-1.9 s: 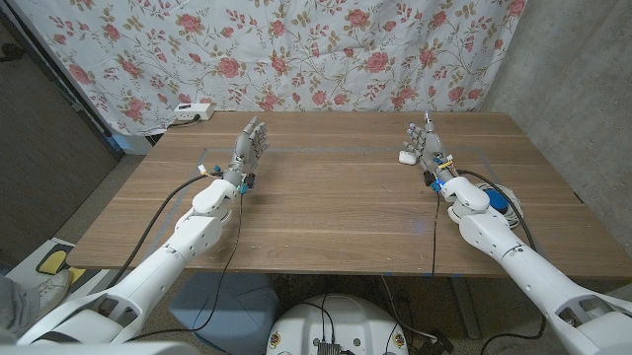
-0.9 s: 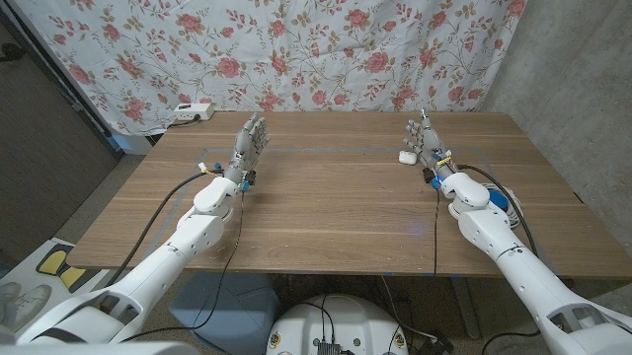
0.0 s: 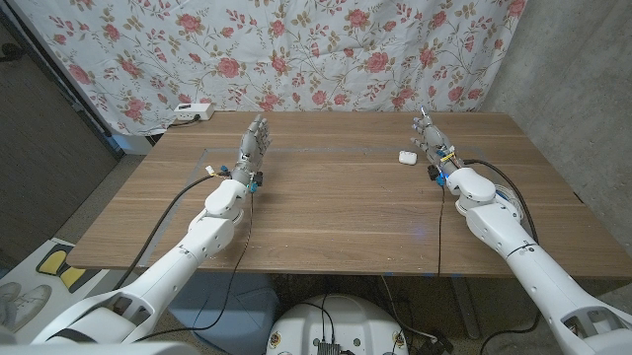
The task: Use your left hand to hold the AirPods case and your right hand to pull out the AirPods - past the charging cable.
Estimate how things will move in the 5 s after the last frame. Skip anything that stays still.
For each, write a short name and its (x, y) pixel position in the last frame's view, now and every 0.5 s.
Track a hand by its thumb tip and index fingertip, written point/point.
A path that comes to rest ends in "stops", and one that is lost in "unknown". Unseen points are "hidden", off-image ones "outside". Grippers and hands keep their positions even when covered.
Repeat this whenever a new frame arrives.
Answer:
left robot hand: (260, 114)/(265, 119) (266, 115)/(270, 120) (271, 112)/(275, 117) (271, 109)/(275, 114) (272, 107)/(276, 113) (273, 107)/(280, 112) (275, 107)/(281, 112) stops
right robot hand: (422, 106)/(415, 118) (421, 110)/(416, 121) (416, 111)/(414, 121) (411, 111)/(414, 122) (403, 114)/(412, 121) (398, 119)/(413, 123) (396, 121)/(415, 124) (394, 122)/(417, 124) (393, 123)/(420, 125) (394, 126)/(424, 126) (394, 128)/(425, 127)

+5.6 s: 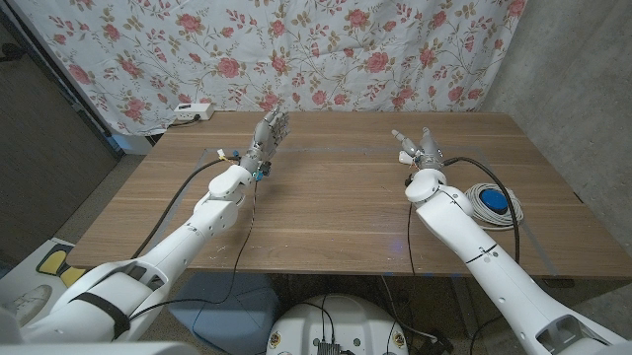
right robot hand: (393, 131)/(426, 128) (392, 131)/(426, 127) (391, 132)/(426, 126) (388, 132)/(426, 124) (388, 134)/(426, 125) (387, 136)/(425, 125) (387, 137)/(424, 126) (386, 137)/(422, 127) (385, 138)/(422, 127) stops

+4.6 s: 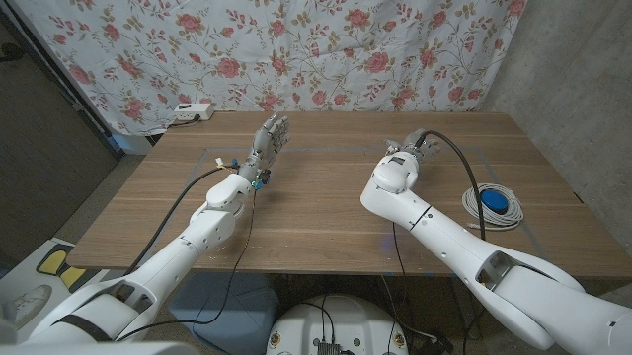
right robot hand: (387, 140)/(421, 129) (388, 143)/(418, 133) (389, 147)/(417, 136) (390, 149)/(415, 139) (391, 152)/(413, 140) (391, 153)/(412, 142) (393, 155)/(413, 143) (394, 156)/(414, 145) stops

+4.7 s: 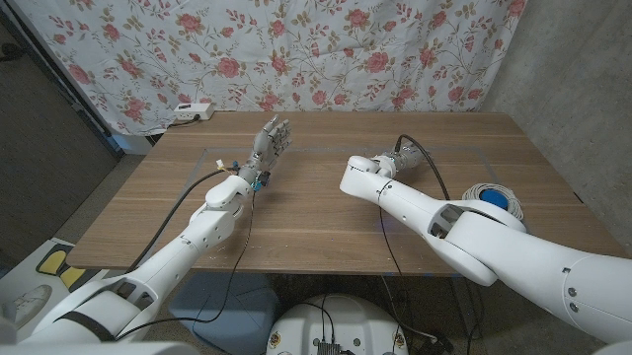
robot's right hand: (401, 148) (402, 149) (402, 149) (403, 150) (406, 159) stops

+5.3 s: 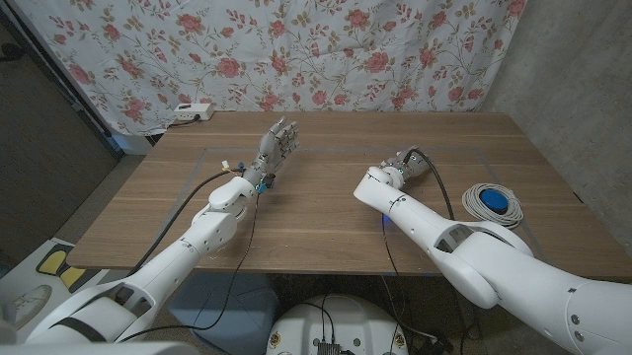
white AirPods case: (405, 157) (406, 155) (406, 152) (406, 150) (407, 148) (409, 144) (410, 141) (409, 135) (408, 127) (408, 120) (406, 113)
left robot hand: (284, 117)/(295, 122) (285, 116)/(297, 121) (286, 117)/(298, 122) (287, 117)/(298, 122) (288, 117)/(299, 122) (289, 117)/(300, 121) (289, 117)/(301, 121) (290, 116)/(302, 121) (291, 116)/(304, 121) (292, 115)/(306, 120) (293, 114)/(310, 119)
right robot hand: (397, 157)/(413, 149) (398, 155)/(414, 148) (399, 152)/(414, 146) (400, 149)/(415, 144) (401, 145)/(416, 142) (403, 141)/(418, 139) (404, 138)/(419, 136) (403, 131)/(418, 131) (402, 123)/(417, 124) (401, 115)/(415, 117) (400, 109)/(414, 111)

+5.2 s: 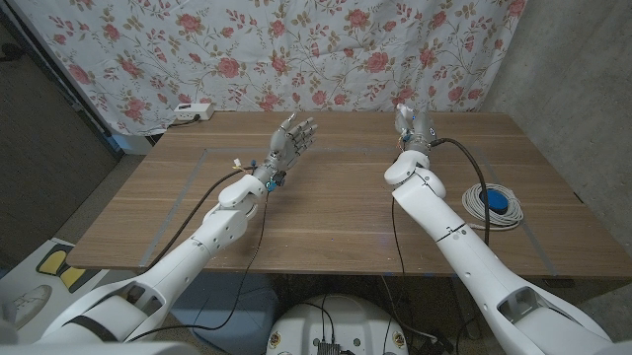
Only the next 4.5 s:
white AirPods case: (406, 110) (405, 106) (403, 105) (400, 104) (396, 103) (393, 102) (391, 101) (388, 101) stops
left robot hand: (294, 113)/(312, 118) (308, 119)/(319, 119) (317, 122)/(322, 116) (325, 122)/(326, 114) (333, 123)/(334, 113) (342, 123)/(342, 112) (349, 123)/(349, 112) (356, 123)/(356, 111) (360, 123)/(360, 111) (365, 123)/(363, 110)
right robot hand: (400, 106)/(414, 108) (398, 101)/(412, 104) (397, 100)/(410, 103) (393, 99)/(407, 102) (390, 98)/(403, 102) (387, 97)/(400, 101) (384, 96)/(397, 101) (381, 96)/(395, 101) stops

